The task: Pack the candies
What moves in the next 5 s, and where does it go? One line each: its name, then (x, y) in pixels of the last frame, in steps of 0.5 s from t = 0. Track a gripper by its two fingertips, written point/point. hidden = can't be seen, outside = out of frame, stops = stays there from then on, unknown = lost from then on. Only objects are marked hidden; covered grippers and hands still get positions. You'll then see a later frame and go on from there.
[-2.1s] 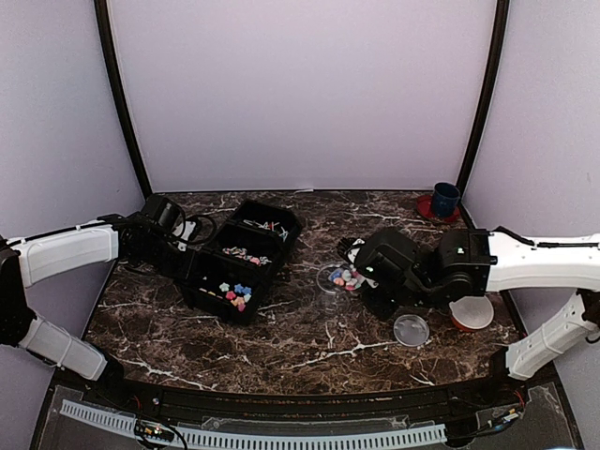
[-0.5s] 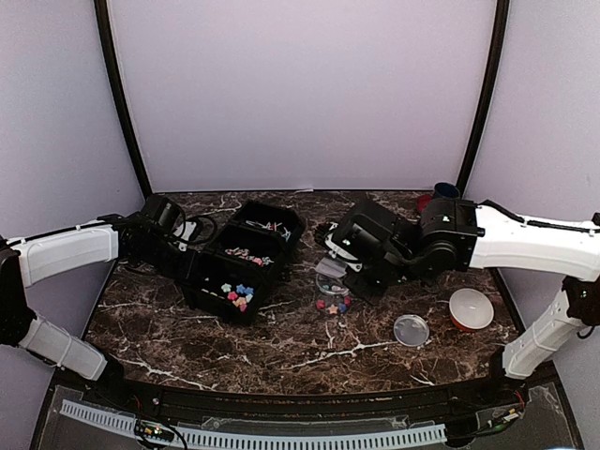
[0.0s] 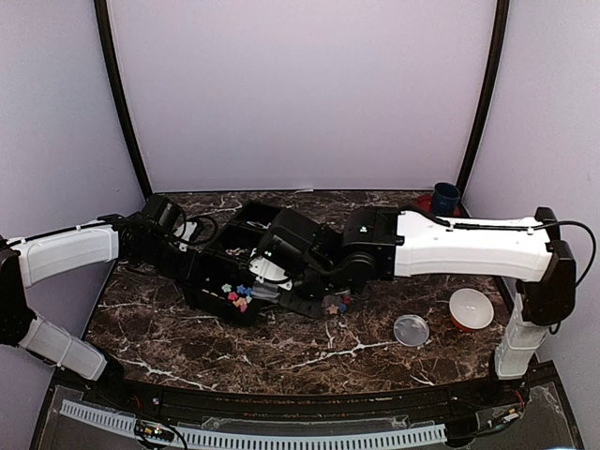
black three-compartment candy bin: (243, 262) (241, 266) (244, 272) (245, 275) (246, 277) (244, 275) (242, 272) (245, 271) (245, 268) (243, 262) (249, 257)
metal scoop: (272, 293) (251, 301) (246, 306) (240, 312) (230, 310) (218, 306) (220, 303) (234, 301) (246, 297) (269, 274) (304, 241)
robot's right gripper: (287, 291)/(289, 287) (267, 299)/(268, 296) (266, 306)/(267, 302) (252, 318)/(252, 315) (236, 317)/(237, 314) (222, 311)/(223, 308) (234, 318)/(236, 315) (252, 313)/(253, 310) (262, 306)/(263, 303) (277, 293)/(279, 290) (323, 258)/(326, 256)

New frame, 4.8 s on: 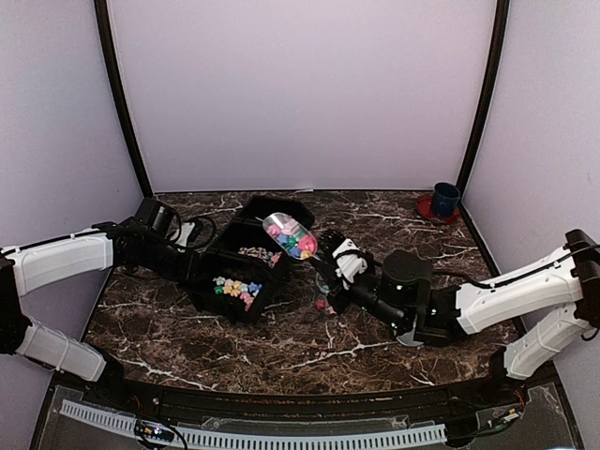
black three-compartment candy bin: (248, 258) (250, 257) (247, 259) (246, 260) (246, 260) (246, 260) (246, 260) (246, 260) (247, 266) (249, 271) (251, 273)
metal scoop: (296, 241) (318, 247) (335, 265) (347, 279) (347, 283) (347, 288) (346, 290) (343, 291) (345, 284) (332, 274) (312, 267)
robot's left gripper: (205, 274)/(208, 274) (205, 273)/(208, 274) (202, 275)/(205, 275) (202, 275)/(205, 275) (202, 275)/(205, 275) (202, 275)/(205, 275) (202, 275)/(205, 275) (201, 275)/(204, 275) (201, 279)/(204, 279) (206, 283)/(209, 283) (208, 290)/(211, 290)
robot's right gripper: (311, 261)/(313, 258) (334, 260)/(337, 258) (349, 280)/(352, 278) (361, 293)/(364, 291) (365, 301)/(368, 299) (362, 299)/(365, 296) (365, 301)/(368, 299) (365, 299)/(368, 296) (364, 288)/(367, 285) (350, 277)/(353, 274) (330, 280)/(333, 277)

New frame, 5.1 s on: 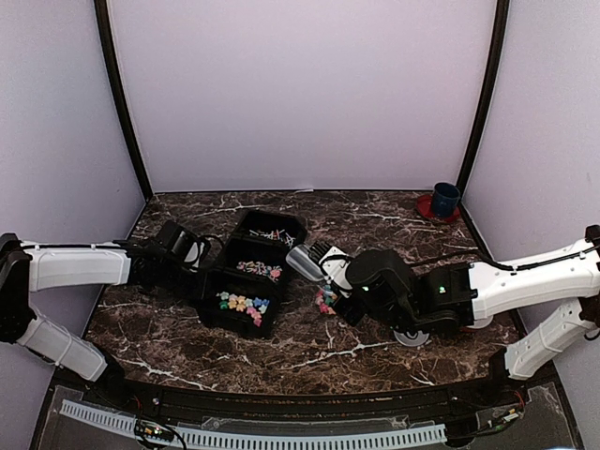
black three-compartment candy bin: (251, 274) (249, 276) (249, 276) (249, 276) (249, 276) (249, 276) (249, 276) (249, 277) (249, 284) (251, 287) (240, 291)
metal scoop: (310, 266) (309, 266) (309, 266) (309, 267) (309, 268) (309, 268) (305, 269) (299, 269) (298, 258) (294, 247) (285, 273)
robot's left gripper: (209, 292)/(212, 292) (205, 292)/(214, 292) (201, 267)/(214, 268) (207, 250)/(222, 251) (214, 247)/(228, 248) (217, 261)/(228, 262) (220, 264)/(226, 265) (224, 266)/(227, 266) (227, 278)/(230, 278) (238, 287)/(240, 286) (220, 280)/(223, 280)
robot's right gripper: (329, 281)/(332, 278) (328, 281)/(331, 278) (328, 281)/(331, 278) (327, 283)/(329, 280) (327, 284)/(330, 281) (327, 284)/(330, 281) (324, 288)/(327, 285) (316, 284)/(318, 281) (318, 271)/(321, 268) (310, 258)/(313, 255) (301, 277)/(303, 274)

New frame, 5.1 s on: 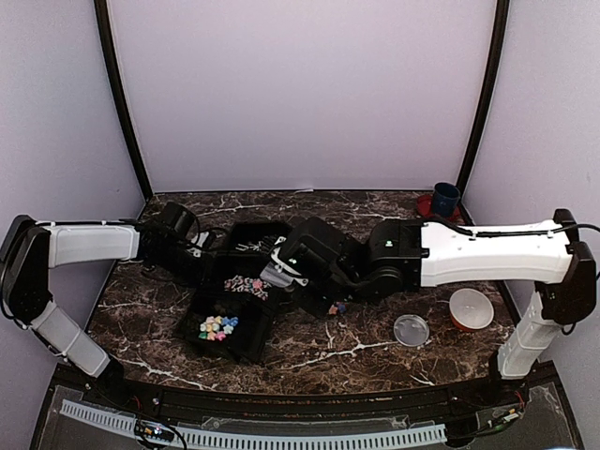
black three-compartment candy bin: (237, 292) (234, 306) (232, 309) (232, 312) (232, 315) (232, 317) (232, 317) (223, 316) (218, 309) (221, 305) (222, 304)
metal scoop: (283, 278) (275, 297) (254, 306) (244, 307) (249, 312) (265, 314) (248, 317) (239, 317) (233, 318) (238, 312) (242, 311)
robot's left gripper: (218, 284)/(220, 284) (216, 293)/(219, 294) (216, 294)/(219, 294) (213, 297)/(216, 297) (217, 301)/(220, 302) (219, 303)/(222, 304) (218, 303)/(221, 304) (210, 301)/(213, 302) (202, 292)/(205, 293) (204, 283)/(207, 285) (209, 287)/(212, 289)
robot's right gripper: (299, 284)/(302, 280) (292, 298)/(293, 294) (277, 311)/(278, 307) (265, 311)/(266, 308) (275, 312)/(276, 309) (285, 313)/(286, 309) (261, 318)/(262, 315) (255, 324)/(256, 321) (256, 325)/(256, 322) (258, 323)/(260, 320) (261, 328)/(264, 325)

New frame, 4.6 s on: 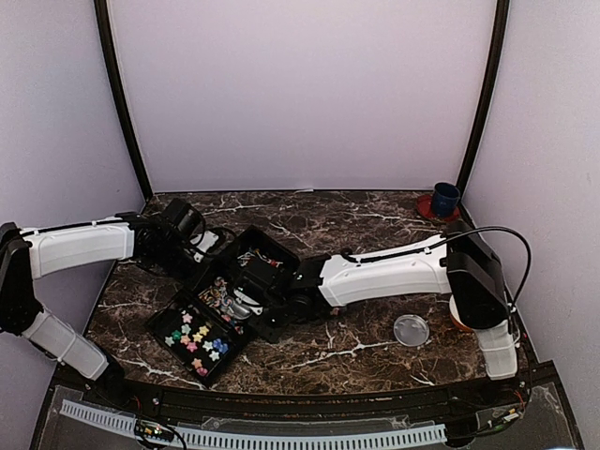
metal scoop: (241, 310) (242, 311) (243, 312) (243, 313) (235, 312) (229, 307) (229, 305) (232, 304) (235, 303) stops
robot's right gripper: (261, 325)/(264, 322) (261, 324)/(263, 321) (262, 313)/(264, 311) (264, 322)/(266, 319) (253, 323)/(254, 321) (247, 319)/(249, 316) (242, 316)/(244, 313) (249, 315)/(251, 312) (253, 314)/(255, 311) stops

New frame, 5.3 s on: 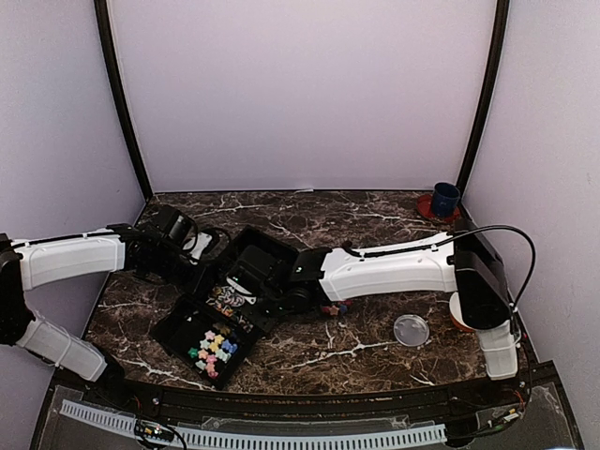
metal scoop: (238, 301) (247, 298) (254, 291) (274, 283) (309, 282) (343, 280) (350, 288) (348, 287) (345, 285) (340, 284) (338, 285)
robot's right gripper: (254, 311)/(256, 308) (267, 309)/(269, 306) (283, 315)/(285, 312) (290, 296)/(293, 293) (341, 294)/(344, 291) (377, 302)/(379, 299) (376, 301)/(379, 298) (373, 298)/(376, 295) (370, 297)/(373, 294) (361, 295)/(364, 292) (361, 295)/(364, 292)

